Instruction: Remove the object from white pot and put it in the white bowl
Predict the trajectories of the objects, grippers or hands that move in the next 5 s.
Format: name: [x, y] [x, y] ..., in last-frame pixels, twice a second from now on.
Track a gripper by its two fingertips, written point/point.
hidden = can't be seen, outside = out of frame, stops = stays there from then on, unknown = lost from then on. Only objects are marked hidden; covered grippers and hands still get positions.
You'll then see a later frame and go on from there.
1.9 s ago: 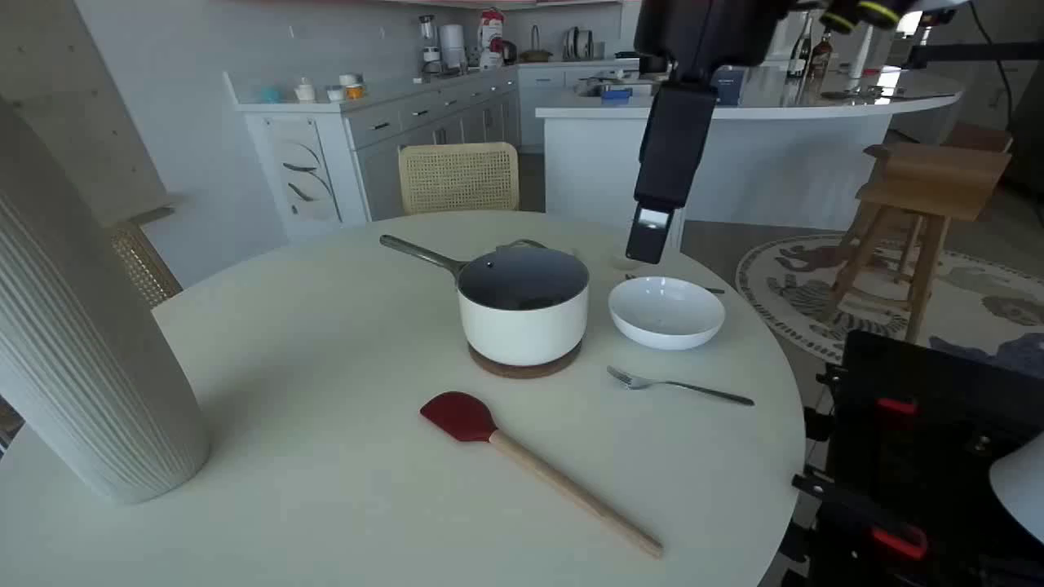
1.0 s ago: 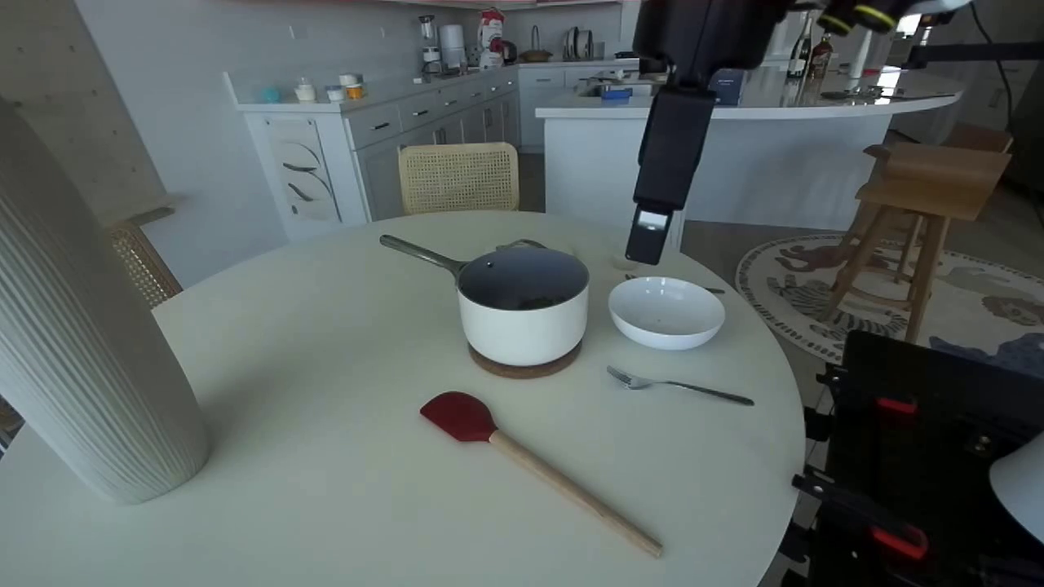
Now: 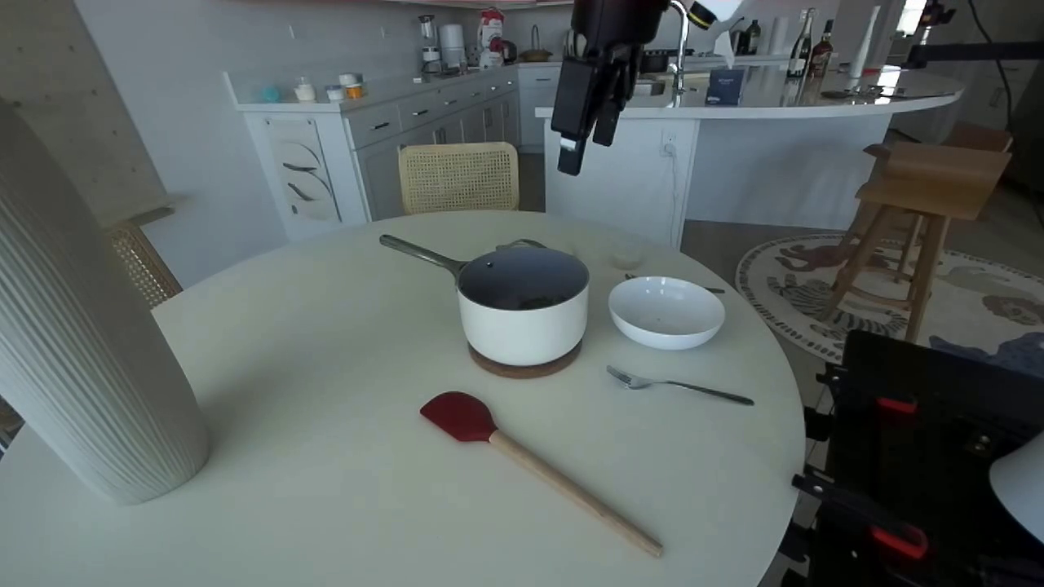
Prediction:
gripper: [599, 143]/[569, 169] [585, 137]/[560, 158] [548, 160]/[522, 179] [523, 200]/[493, 217] [526, 213]/[496, 230] [532, 223]/[503, 242] [538, 242]/[511, 262] [543, 254]/[516, 275] [544, 262]/[518, 283] [549, 264]/[525, 288] [545, 265]/[522, 290]

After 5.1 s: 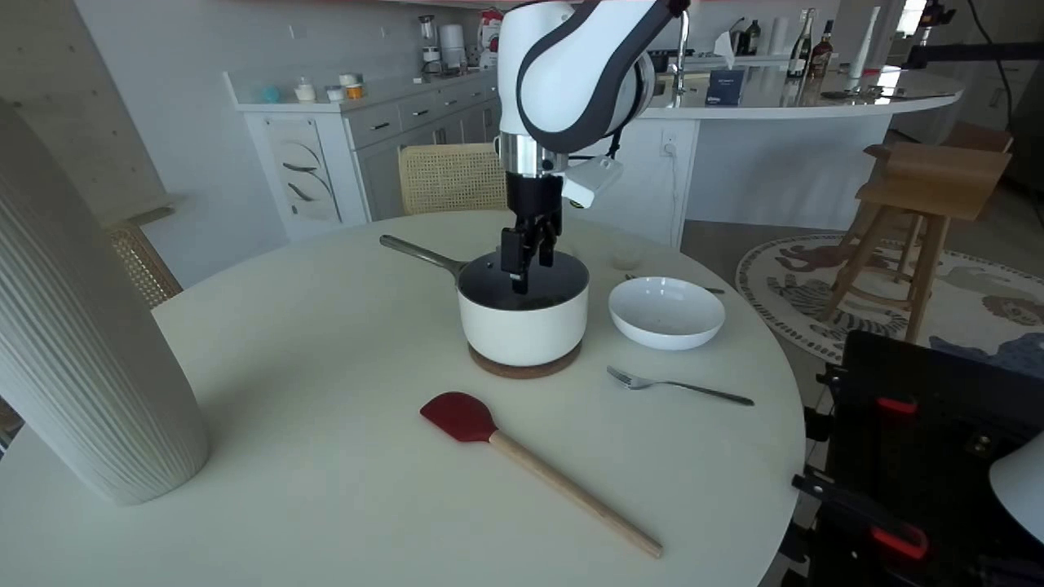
gripper: [544, 265]/[521, 290] [534, 266]/[511, 292] [528, 267]/[505, 296] [524, 278]/[501, 307] [519, 284]/[496, 314] [514, 288]/[491, 317] [507, 294]/[483, 323] [507, 298]/[484, 328] [500, 305]/[484, 327] [495, 312]/[488, 322] [497, 310]/[491, 318]

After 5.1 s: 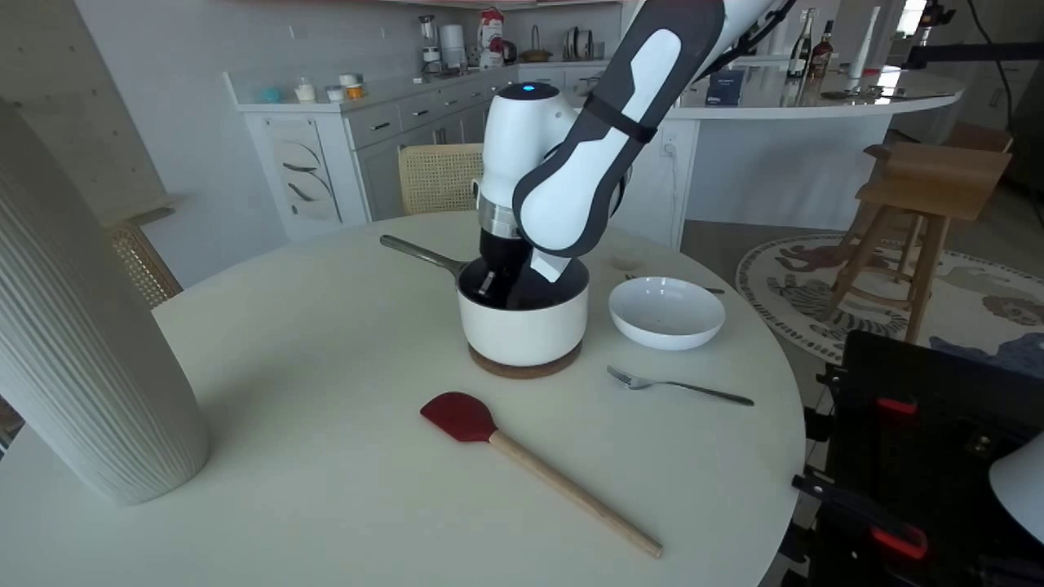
green broccoli floret: hidden hidden hidden [501, 264] [527, 254] [576, 236] [650, 235] [698, 243] [703, 247] [695, 251] [696, 274]
gripper: [498, 306]/[492, 314] [501, 287]/[495, 295] [505, 267]/[499, 273] [508, 264]/[501, 269] [520, 244]/[512, 249] [576, 228]/[570, 233] [667, 228]/[662, 234] [724, 242]/[721, 249] [721, 229]/[716, 236] [711, 246]/[706, 253] [707, 268]/[702, 276]

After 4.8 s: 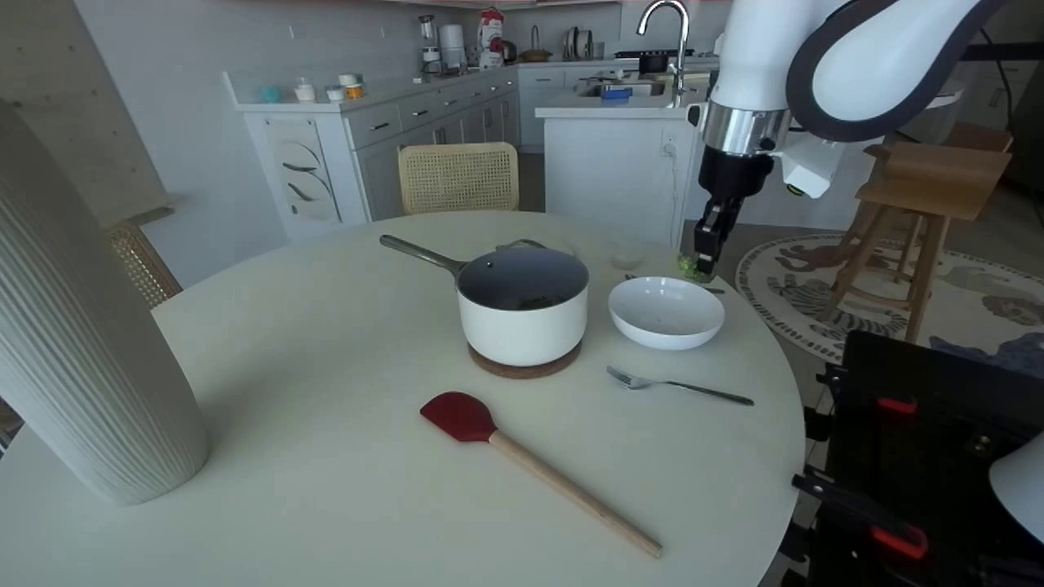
green broccoli floret: [695, 267] [696, 283] [695, 290] [691, 301] [687, 312] stops
gripper: [708, 262]/[703, 270] [708, 276]/[704, 284] [705, 283]/[701, 292] [694, 288]/[689, 297] [689, 297]/[683, 308] [690, 280]/[674, 311] [685, 262]/[666, 296] [683, 237]/[663, 269] [685, 211]/[667, 243] [677, 201]/[658, 231] [678, 201]/[659, 231]

